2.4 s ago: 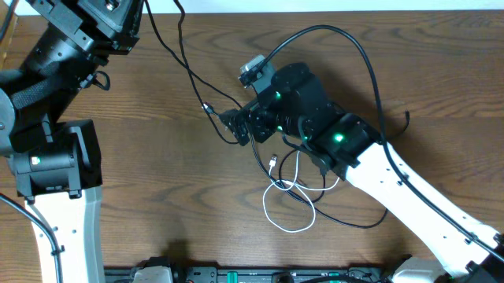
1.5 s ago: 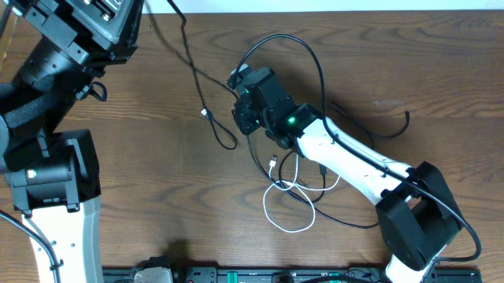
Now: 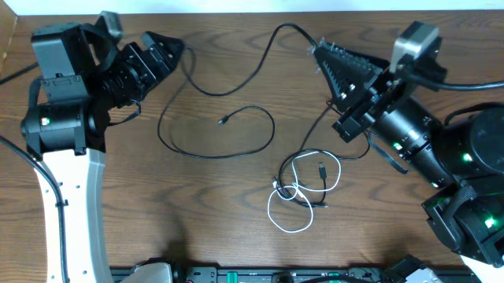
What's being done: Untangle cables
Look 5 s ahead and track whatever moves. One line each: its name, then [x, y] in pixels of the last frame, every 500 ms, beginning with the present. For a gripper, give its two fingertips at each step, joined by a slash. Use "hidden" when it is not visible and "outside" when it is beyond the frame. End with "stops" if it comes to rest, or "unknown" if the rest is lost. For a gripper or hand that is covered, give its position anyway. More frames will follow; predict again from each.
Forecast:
long black cable: [248, 114] [255, 119] [262, 125] [268, 122] [268, 122] [268, 122] [269, 112] [271, 102] [262, 96] [211, 105] [180, 115]
robot's left gripper: [162, 67]/[184, 44] [203, 70]/[220, 60] [210, 87]/[240, 73] [239, 74]/[273, 59] [276, 98]/[303, 83] [291, 100]/[312, 90] [293, 94]/[299, 91] [296, 77]/[297, 76] outside outside outside
robot's right gripper: [320, 49]/[320, 49] [335, 18]/[335, 18] [325, 49]/[358, 44] [337, 94]/[387, 95] [343, 106]/[394, 108] [344, 111]/[395, 113] [345, 112]/[395, 114] [353, 116]/[404, 119] [356, 119]/[408, 122] [354, 126]/[405, 128] [311, 137]/[352, 135]

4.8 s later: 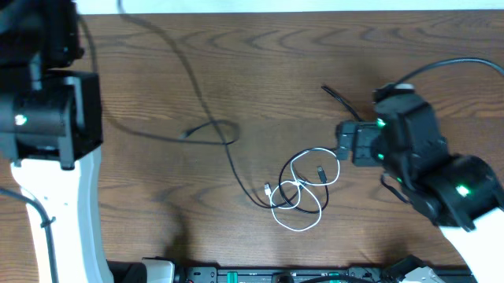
long black cable: [181, 110] [177, 122] [175, 122] [170, 124] [165, 126] [152, 133] [146, 130] [147, 116] [159, 109] [171, 103] [170, 101]
white cable: [302, 190] [302, 190] [302, 191] [320, 186] [339, 181] [343, 181] [340, 184] [339, 188] stops
robot's left gripper: outside outside outside outside outside outside outside outside [100, 7]/outside [141, 75]/[169, 51] [186, 115]/[218, 98]
robot's right gripper: [336, 129]/[384, 129] [286, 161]/[317, 158] [288, 181]/[302, 180] [300, 185]/[300, 185] [390, 162]/[390, 162] [421, 172]/[421, 172] [348, 155]/[387, 162] [337, 158]/[376, 164] [336, 159]/[375, 165] [336, 158]/[375, 165] [331, 156]/[369, 163]

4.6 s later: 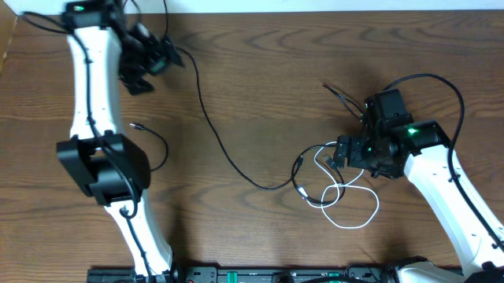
robot's left gripper: [154, 88]/[182, 65] [186, 119]/[218, 104] [182, 114]/[220, 101] [206, 160]/[238, 141] [213, 180]/[236, 161] [213, 170]/[236, 154] [215, 168]/[233, 158] [220, 165]/[232, 159] [227, 157]/[229, 157] [203, 111]/[205, 110] [200, 126]/[232, 113]
robot's right gripper: [336, 157]/[375, 164] [330, 156]/[368, 163] [330, 155]/[367, 162] [329, 155]/[367, 162] [329, 151]/[366, 158] stops

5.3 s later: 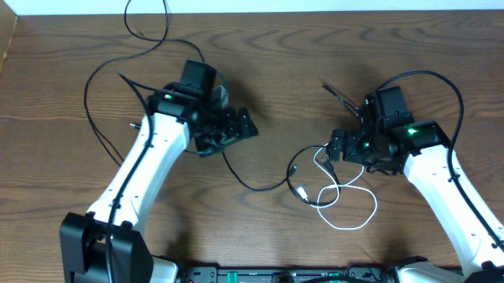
robot's left gripper: [226, 149]/[257, 134] [214, 179]/[238, 152] [214, 178]/[229, 156] [215, 172]/[232, 156] [215, 170]/[230, 159] [224, 158]/[226, 156] [218, 155]/[219, 154] [160, 114]/[161, 113] [180, 157]/[203, 144] [185, 169]/[211, 155] [208, 174]/[235, 170]

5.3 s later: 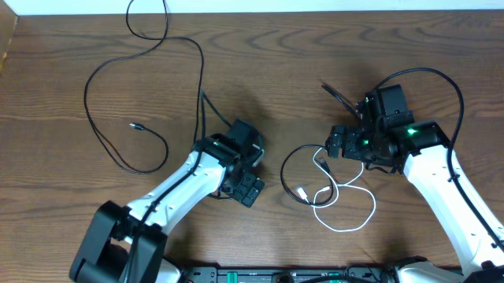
long black cable: [161, 100] [161, 100] [161, 100] [161, 100] [161, 100] [158, 96] [153, 90] [149, 84] [146, 79] [148, 85] [150, 87]
robot's left gripper: [221, 179]/[251, 197] [226, 185]/[245, 201] [234, 187]/[248, 201] [234, 186]/[245, 197] [238, 189]/[240, 191] [238, 189]/[239, 189] [232, 171]/[233, 172] [193, 97]/[195, 97] [114, 13]/[119, 11] [107, 42]/[136, 25] [115, 76]/[145, 56]

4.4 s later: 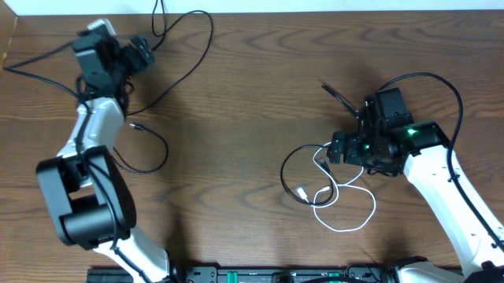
long black cable: [148, 84] [150, 87] [150, 88] [150, 88] [151, 84] [151, 77] [149, 66] [148, 72] [148, 78] stops
robot's left gripper: [114, 52]/[142, 36] [107, 60]/[138, 40] [118, 119]/[146, 96] [144, 146]/[172, 128] [151, 150]/[170, 138] [163, 132]/[164, 131] [152, 81]/[153, 81] [113, 20]/[140, 2] [109, 57]/[137, 37] [80, 116]/[103, 87] [114, 148]/[136, 122]

